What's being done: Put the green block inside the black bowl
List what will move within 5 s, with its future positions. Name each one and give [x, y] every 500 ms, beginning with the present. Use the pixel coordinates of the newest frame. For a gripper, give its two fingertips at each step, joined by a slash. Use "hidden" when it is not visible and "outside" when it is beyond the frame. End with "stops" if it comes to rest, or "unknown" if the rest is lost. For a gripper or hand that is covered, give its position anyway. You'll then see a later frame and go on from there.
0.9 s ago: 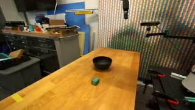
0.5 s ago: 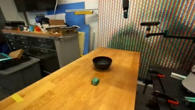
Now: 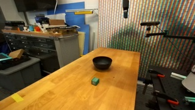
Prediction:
gripper: [126, 18]/[126, 18] [121, 20]/[120, 20] [115, 26]/[112, 27] [109, 32]/[104, 35] [106, 42]/[99, 46] [102, 52]/[94, 56] [98, 62]/[90, 68] [99, 72]/[91, 79] [100, 77]/[92, 85] [100, 78]/[93, 85] [98, 80]/[94, 84]

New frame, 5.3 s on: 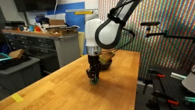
green block: [94, 81] [92, 71] [95, 60] [99, 54] [103, 53] [105, 57] [105, 61] [104, 62] [104, 64] stops
gripper: [97, 79]/[94, 82] [95, 71]/[91, 74] [98, 60]/[94, 62] [101, 53]/[98, 55] [106, 52]/[102, 54] [108, 57]/[105, 58] [107, 60]/[104, 62] [106, 62]/[103, 63] [106, 60]/[100, 63] [105, 57]/[98, 60] [104, 53]/[97, 56]

